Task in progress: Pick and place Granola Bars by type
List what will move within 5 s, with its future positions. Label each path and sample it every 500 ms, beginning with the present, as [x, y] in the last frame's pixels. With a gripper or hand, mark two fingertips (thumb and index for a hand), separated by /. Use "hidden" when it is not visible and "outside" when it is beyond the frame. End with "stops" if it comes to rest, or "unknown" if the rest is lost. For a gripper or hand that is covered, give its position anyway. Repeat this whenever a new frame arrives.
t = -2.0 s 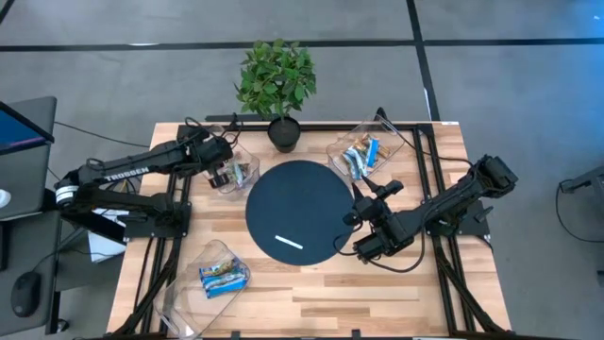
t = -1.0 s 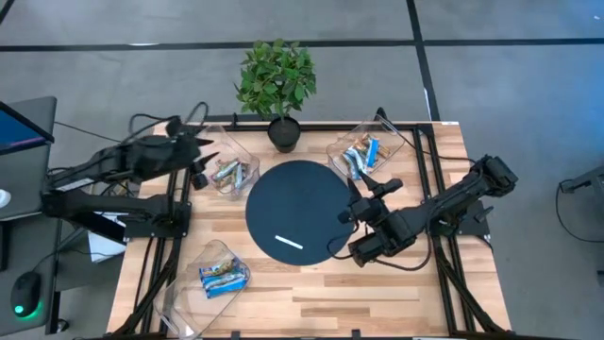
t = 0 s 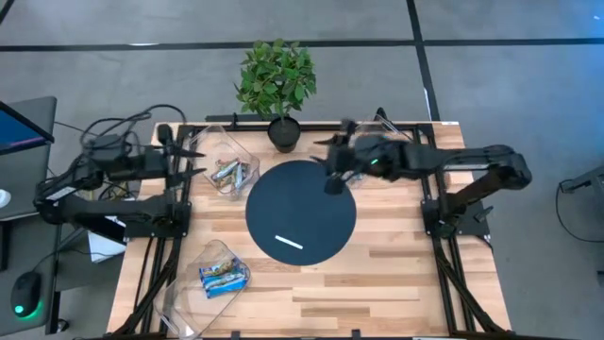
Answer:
robot's left gripper: [209, 155]/[210, 168] [192, 154]/[195, 165] [199, 157]/[202, 168] [212, 163]/[213, 173] [218, 168]/[219, 179] [229, 175]/[230, 185] [231, 178]/[232, 188] [231, 178]/[232, 188] [232, 178]/[233, 188] stops
robot's right gripper: [310, 156]/[312, 144] [347, 138]/[351, 126] [365, 150]/[369, 140] [364, 181]/[365, 170] [372, 186]/[373, 176] [372, 201]/[372, 190] [368, 201]/[368, 190] [375, 195]/[377, 184] [380, 201]/[380, 190] [377, 195]/[378, 185] [376, 197]/[377, 186]

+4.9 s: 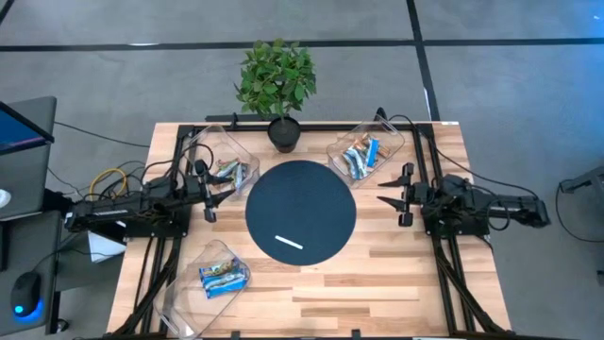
human hand: outside outside outside outside outside outside outside outside [0, 332]/[11, 309] [0, 314]/[15, 291] [0, 304]/[13, 281]

